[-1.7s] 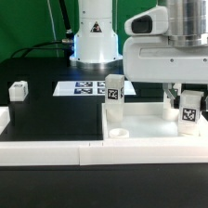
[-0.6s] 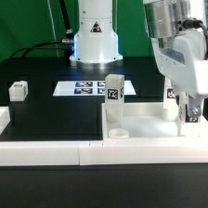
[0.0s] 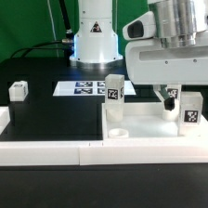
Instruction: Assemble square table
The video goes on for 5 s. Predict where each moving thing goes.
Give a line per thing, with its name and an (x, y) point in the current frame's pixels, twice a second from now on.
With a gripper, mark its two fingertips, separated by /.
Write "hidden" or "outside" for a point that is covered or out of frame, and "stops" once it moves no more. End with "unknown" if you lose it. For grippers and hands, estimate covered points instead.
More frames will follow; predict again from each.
white table leg with tags: (190, 114) (190, 114) (190, 114) (189, 114) (190, 114) (190, 114) (191, 114) (187, 114) (185, 114) stops
gripper: (172, 109)/outside (174, 113)/outside (182, 111)/(201, 112) (186, 109)/(196, 114) (188, 108)/(191, 114) (178, 110)/outside (168, 112)/outside (178, 112)/(198, 113) (175, 112)/(194, 114) (170, 112)/(199, 115) (165, 94)/outside

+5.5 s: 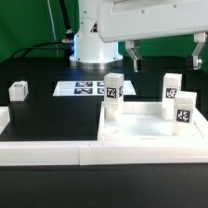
gripper: (146, 70)/(190, 68) (147, 71)/(190, 69) (117, 63)/(159, 59) (67, 51)/(106, 49) (55, 52)/(92, 50) (1, 61)/(35, 58) (5, 69)/(38, 65) outside/(25, 76) (0, 82)/(28, 81) (5, 88)/(31, 88) (12, 88)/(24, 88)

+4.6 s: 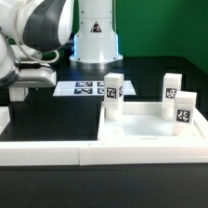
white table leg with tags: (19, 91) (18, 91) (19, 86) (23, 68) (33, 64) (60, 73) (78, 76) (96, 75) (74, 73) (96, 83) (109, 95)
gripper: (5, 88)/(32, 88) (12, 88)/(24, 88) (12, 88)/(24, 88) (16, 51)/(29, 50) (25, 60)/(40, 60) (49, 66)/(66, 69) (77, 70)/(94, 73) (91, 67)/(109, 69) (67, 67)/(86, 68) (85, 75)/(105, 75) (106, 92)/(125, 92)

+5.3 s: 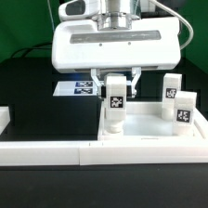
white table leg with tags: (184, 114) (185, 113) (187, 111) (187, 111) (187, 111) (187, 111) (187, 111) (188, 112) stops
white table leg with tags: (116, 103) (116, 107) (118, 110) (122, 110) (122, 110) (122, 110) (122, 110) (120, 110) (118, 110) (120, 110) (122, 110)
gripper: (107, 97)/(126, 96) (107, 101)/(125, 101) (109, 105)/(127, 105) (98, 106)/(137, 105) (97, 106)/(138, 105) (102, 103)/(144, 100) (105, 105)/(146, 101) (111, 105)/(130, 104) (111, 107)/(128, 108) (120, 107)/(126, 113) (109, 106)/(134, 112)

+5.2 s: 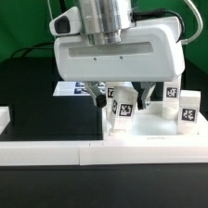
white table leg with tags: (123, 110) (123, 110) (119, 111) (118, 111) (120, 112) (120, 112) (120, 112) (119, 113) (115, 113) (114, 113) (120, 113)
gripper: (104, 106)/(139, 108) (96, 109)/(137, 105) (102, 109)/(131, 107) (109, 108)/(124, 110) (112, 107)/(117, 112) (114, 105)/(139, 111) (101, 108)/(140, 109) (93, 111)/(134, 106) (104, 109)/(124, 108) (108, 108)/(125, 110) (121, 109)/(127, 114)

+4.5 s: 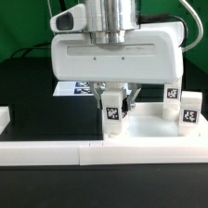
white table leg with tags: (114, 113) (120, 113) (119, 113) (119, 113) (118, 113) (115, 113) (114, 114) (115, 114) (119, 114) stops
gripper: (108, 108)/(125, 110) (121, 109)/(127, 114) (121, 109)/(121, 116) (98, 110)/(126, 113) (96, 115)/(137, 111) (106, 114)/(124, 114) (110, 113)/(122, 116) (118, 112)/(115, 119) (118, 111)/(119, 120) (108, 114)/(132, 119) (92, 125)/(132, 123)

